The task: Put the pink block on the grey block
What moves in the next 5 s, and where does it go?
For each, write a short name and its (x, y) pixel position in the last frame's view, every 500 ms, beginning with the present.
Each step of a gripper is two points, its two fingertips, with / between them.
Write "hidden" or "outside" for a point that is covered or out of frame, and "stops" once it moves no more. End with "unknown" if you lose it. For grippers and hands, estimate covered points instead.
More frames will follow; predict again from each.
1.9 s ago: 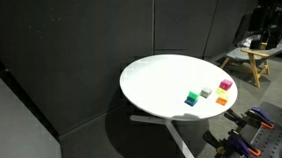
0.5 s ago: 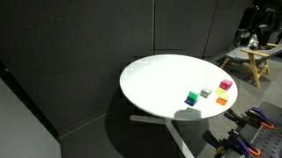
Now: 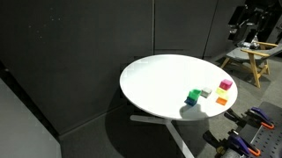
gripper: (248, 43)/(232, 42) (240, 44)/(224, 42) (240, 48)/(224, 46) (243, 51)/(227, 51) (243, 58)/(228, 58) (245, 64)/(229, 64) (246, 67)/(230, 68) (246, 67)/(230, 68) (245, 69)/(230, 70) (242, 71)/(228, 72) (240, 75)/(227, 77)

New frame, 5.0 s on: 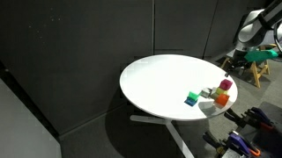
gripper: (240, 75)/(227, 77) (241, 77)/(228, 79) (241, 77)/(228, 79) (240, 76)/(227, 78) (239, 75)/(226, 77) (238, 76)/(226, 78) (238, 76)/(226, 79) (236, 77)/(225, 81) (236, 79)/(226, 82) stops

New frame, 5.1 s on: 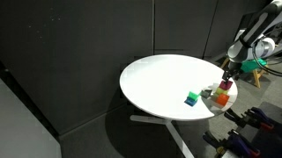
pink block: (226, 85) (226, 85) (227, 84) (227, 82) (227, 79) (225, 78) (223, 78) (220, 79) (217, 80) (213, 81) (211, 82)
gripper: (236, 80)/(226, 84) (235, 81)/(226, 85) (233, 82)/(227, 85) (234, 81)/(227, 84) (233, 78)/(226, 80) (232, 76)/(226, 78) (230, 75)/(224, 77) (227, 77)/(221, 80) (223, 78)/(217, 81) (219, 79)/(213, 82) (218, 79)/(211, 82)

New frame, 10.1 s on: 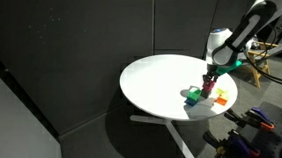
gripper: (215, 82)/(208, 85) (215, 82)/(209, 86) (215, 83)/(209, 86) (216, 81)/(208, 86) (217, 81)/(207, 86) (215, 81)/(205, 86) (214, 81)/(204, 86) (218, 81)/(207, 86) (221, 80)/(210, 85) stops

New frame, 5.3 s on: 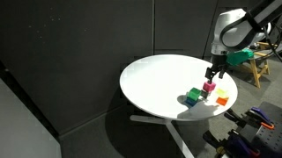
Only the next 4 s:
gripper: (221, 79)/(210, 84) (221, 79)/(210, 84) (221, 77)/(211, 82) (224, 77)/(214, 82) (228, 74)/(218, 79) (233, 69)/(223, 73) (239, 65)/(229, 69) stops

